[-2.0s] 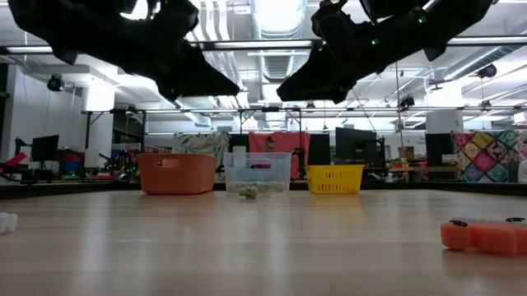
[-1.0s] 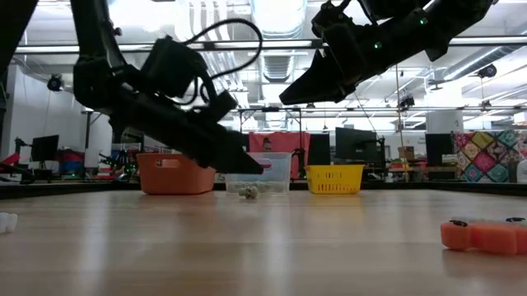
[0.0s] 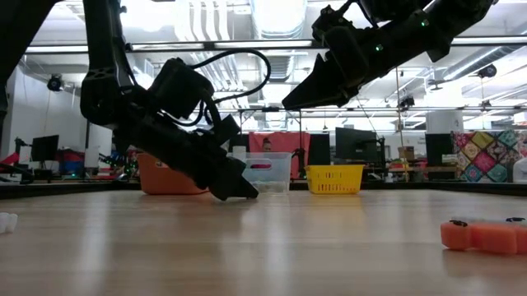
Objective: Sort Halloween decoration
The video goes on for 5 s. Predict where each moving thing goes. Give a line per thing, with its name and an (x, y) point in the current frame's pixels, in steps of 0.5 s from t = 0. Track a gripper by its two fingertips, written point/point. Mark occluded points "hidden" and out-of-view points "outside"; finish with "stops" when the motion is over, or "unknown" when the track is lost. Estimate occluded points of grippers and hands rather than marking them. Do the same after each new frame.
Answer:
robot's left gripper: (250, 189)/(255, 192) (259, 165)/(262, 166) (245, 105)/(247, 105) (259, 133)/(261, 133) (260, 166)/(262, 167) (262, 162)/(266, 163) (261, 101)/(265, 99) (219, 71)/(221, 63) (158, 70)/(149, 57) (56, 118)/(25, 105) (6, 196)/outside
robot's right gripper: (284, 106)/(286, 108) (285, 107)/(287, 110) (286, 94)/(287, 98) (304, 86)/(306, 90) (310, 83)/(311, 88) (311, 84)/(312, 89) (311, 82)/(312, 87) (306, 67)/(307, 73) (340, 86)/(341, 91) (359, 83)/(358, 90) (361, 90)/(361, 96)

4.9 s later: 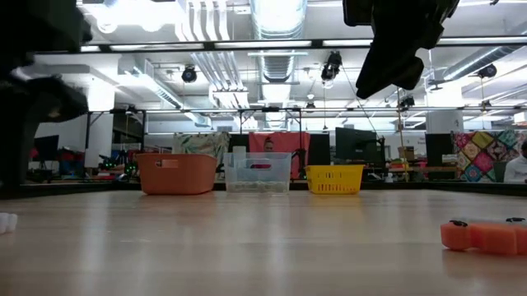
white ghost decoration: (6, 223) (6, 223) (10, 217) (84, 159) (160, 121) hidden hidden hidden hidden hidden hidden
robot's left gripper: (16, 179)/outside (9, 229)/outside (5, 225)/outside (55, 163)/(54, 163) (169, 114)/(168, 114) (172, 147)/(172, 147) (183, 167)/(183, 167) (180, 169)/(182, 170) (183, 146)/(186, 147) (205, 72)/(207, 69) (199, 34)/(198, 25)
robot's right gripper: (361, 90)/(361, 96) (360, 90)/(360, 96) (358, 90)/(358, 96) (357, 90)/(357, 96) (356, 90)/(356, 95) (350, 92)/(350, 96) (347, 93)/(348, 97) (345, 91)/(346, 95) (335, 85)/(337, 89) (302, 37)/(305, 40) (303, 31)/(304, 40)

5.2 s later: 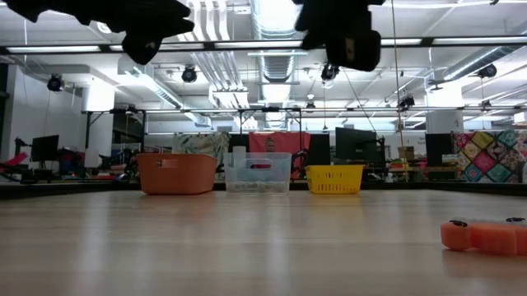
white ghost decoration: (490, 226) (490, 226) (490, 226) (490, 226) (490, 226) (488, 224) (436, 215) (278, 129) (205, 85) (198, 117) (195, 133)
robot's left gripper: (192, 26)/(189, 16) (188, 30)/(185, 20) (191, 35)/(188, 25) (191, 36)/(188, 26) (193, 39)/(191, 29) (193, 38)/(191, 29) (193, 38)/(190, 28) (184, 4)/outside outside outside outside
robot's right gripper: (304, 32)/(307, 44) (430, 104)/(430, 110) (495, 101)/(492, 110) (453, 158)/(455, 169) (467, 219)/(469, 224) (445, 237)/(446, 239) (406, 220)/(406, 220) (270, 129)/(270, 129) (201, 73)/(201, 73) (195, 112)/(195, 112) (194, 122)/(195, 123)

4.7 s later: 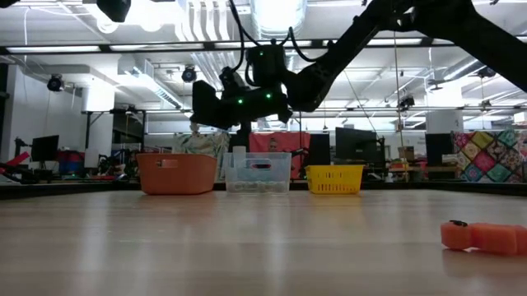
orange pumpkin decoration: (487, 238) (487, 238) (487, 238) (487, 238) (487, 238) (487, 238) (487, 238) (487, 238) (487, 238) (443, 184) (324, 90)
robot's right gripper: (194, 117)/(195, 118) (193, 124)/(196, 125) (177, 107)/(183, 113) (236, 120)/(240, 126) (473, 125)/(465, 128) outside/(524, 101) outside/(488, 167) outside/(477, 231) (462, 262)/(428, 256) (416, 197)/(414, 197) (310, 91)/(310, 92)

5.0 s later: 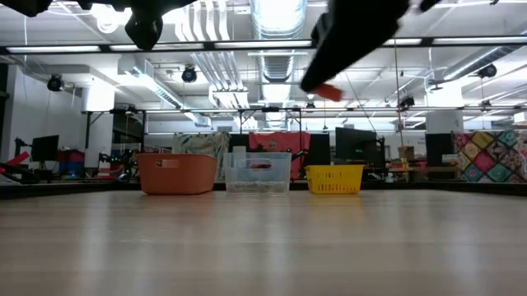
orange pumpkin decoration: (324, 90) (306, 132) (330, 174) (331, 187) stops
robot's left gripper: outside outside outside outside (177, 25)/(175, 18) (149, 23)/(146, 17) (132, 32)/(127, 25) (125, 38)/(121, 31) (129, 63)/(125, 57) (133, 85)/(132, 81) (134, 92)/(133, 88)
robot's right gripper: (310, 91)/(310, 92) (296, 127)/(296, 127) (329, 165)/(330, 165) (323, 167)/(326, 167) (303, 135)/(307, 136) (318, 92)/(318, 95) (349, 84)/(347, 87) (372, 77)/(370, 81) (382, 76)/(379, 80) (380, 89)/(378, 91) (380, 97)/(379, 102)

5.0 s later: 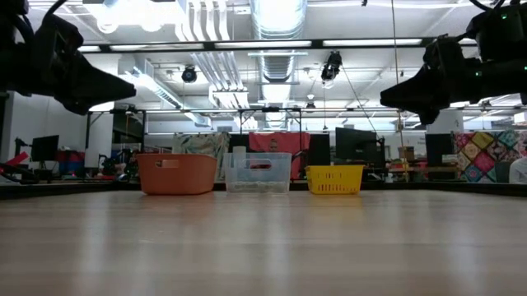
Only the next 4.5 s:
robot's left gripper: (134, 92)/(133, 88) (135, 97)/(133, 94) (135, 100)/(134, 98) (135, 103)/(134, 100) stops
robot's right gripper: (380, 97)/(379, 102) (392, 122)/(389, 124) (404, 112)/(401, 114) (415, 87)/(409, 91) (416, 87)/(410, 93) (411, 89)/(407, 95) stops

